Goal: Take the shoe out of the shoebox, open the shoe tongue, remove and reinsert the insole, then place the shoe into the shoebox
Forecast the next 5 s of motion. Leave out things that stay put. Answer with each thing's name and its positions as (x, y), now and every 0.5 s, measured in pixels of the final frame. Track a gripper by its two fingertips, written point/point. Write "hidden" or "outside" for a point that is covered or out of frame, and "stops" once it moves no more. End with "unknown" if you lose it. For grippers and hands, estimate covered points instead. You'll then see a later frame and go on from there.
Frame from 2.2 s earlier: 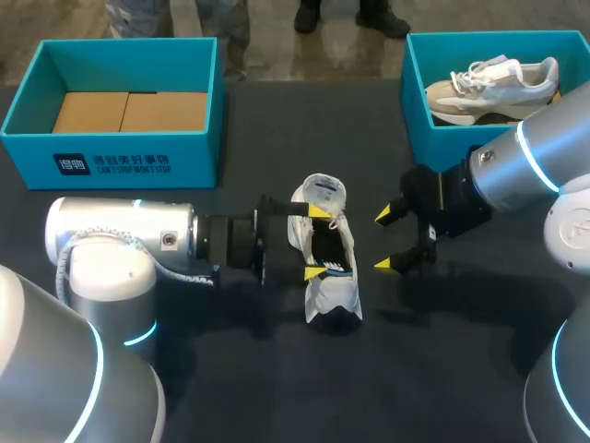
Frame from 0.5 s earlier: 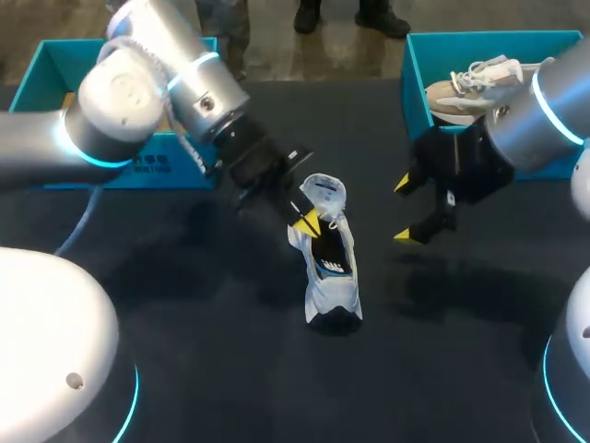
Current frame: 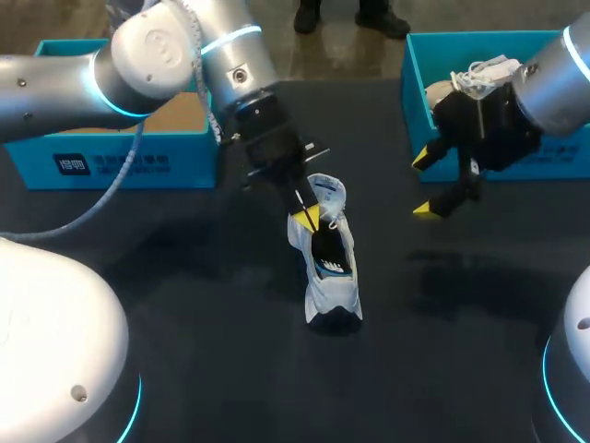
robot's left gripper: (314, 230)/(314, 230) (315, 229)/(315, 229) (321, 237)/(321, 237) (328, 243)/(328, 243) (327, 254)/(326, 254) (328, 267)/(327, 267) (328, 270)/(327, 271) (331, 287)/(330, 288) (337, 286)/(337, 286) (334, 289)/(333, 289) (333, 267)/(332, 267)
robot's right gripper: (418, 214)/(417, 171) (405, 205)/(410, 163) (418, 208)/(421, 165) (455, 198)/(458, 155) (460, 200)/(463, 156) stops

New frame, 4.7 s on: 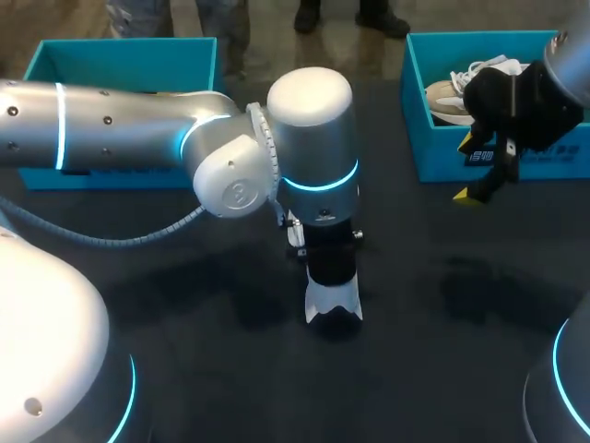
robot's left gripper: (336, 286)/(335, 286) (327, 256)/(326, 256) (333, 243)/(315, 246) (348, 237)/(300, 243) (355, 225)/(306, 230) (354, 201)/(304, 207) (332, 172)/(288, 179) (326, 179)/(310, 181) (328, 201)/(317, 202) (327, 215)/(317, 216) (336, 210)/(324, 211)

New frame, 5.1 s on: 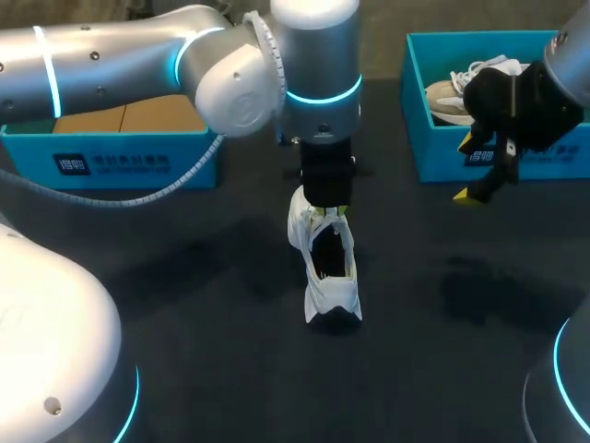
robot's left gripper: (337, 212)/(325, 212) (330, 224)/(321, 223) (329, 233)/(319, 232) (332, 231)/(319, 231) (337, 245)/(323, 247) (344, 228)/(310, 243) (347, 220)/(304, 245) (328, 216)/(302, 257) (321, 242)/(321, 293) (324, 267)/(327, 318) (329, 281)/(332, 329)

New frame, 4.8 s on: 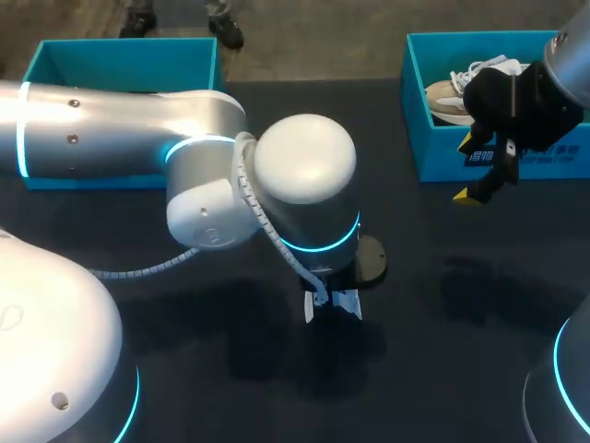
white sneaker with black logo: (325, 253) (326, 252) (326, 249) (325, 240) (327, 220) (329, 199) (313, 179) (269, 157) (216, 136) (150, 117) (86, 102)
robot's left gripper: (327, 275)/(331, 324) (334, 286)/(338, 329) (336, 307)/(337, 317) (333, 309)/(334, 317) (338, 278)/(338, 287) (331, 252)/(331, 262) (328, 248)/(327, 258) (278, 222)/(276, 231) (203, 193)/(201, 200) (131, 170)/(128, 177) (59, 150)/(55, 156)

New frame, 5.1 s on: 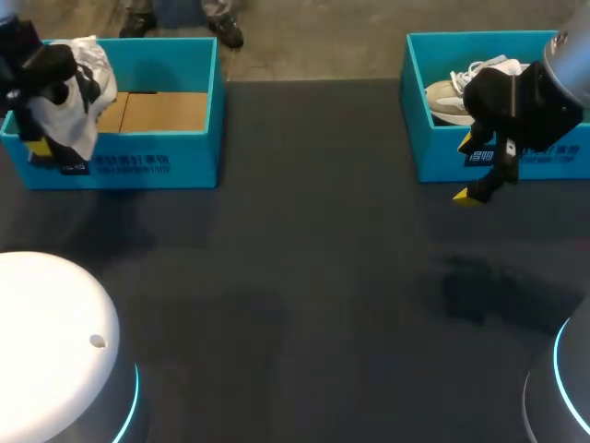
white sneaker with black logo: (73, 100) (36, 74) (33, 59) (37, 52) (47, 51) (57, 50) (66, 56) (69, 70) (73, 79) (89, 78) (104, 88)
robot's left gripper: (50, 148)/(46, 154) (12, 121)/(8, 127) (13, 100)/(10, 106) (17, 95)/(13, 101) (11, 94)/(6, 99) outside outside outside outside (8, 75)/outside (35, 93)/(27, 92)

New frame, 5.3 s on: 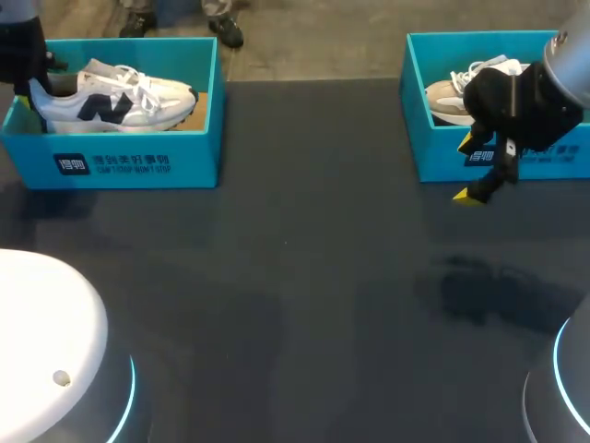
white sneaker with black logo: (112, 102) (117, 117) (119, 128) (121, 136) stops
robot's left gripper: (41, 107)/(33, 106) (45, 122)/(37, 121) (50, 134)/(42, 133) (55, 144)/(47, 142) (65, 145)/(43, 141) (70, 118)/(33, 113) (63, 94)/(19, 93) (68, 111)/(20, 117) (79, 139)/(30, 151) (97, 156)/(47, 173) (111, 168)/(61, 189)
robot's right gripper: (460, 200)/(464, 156) (460, 200)/(464, 156) (460, 200)/(464, 156) (460, 200)/(464, 156) (460, 200)/(464, 156) (460, 200)/(464, 156) (460, 200)/(464, 156) (482, 181)/(483, 136) (509, 123)/(512, 80) (537, 98)/(538, 61) (554, 86)/(553, 55)

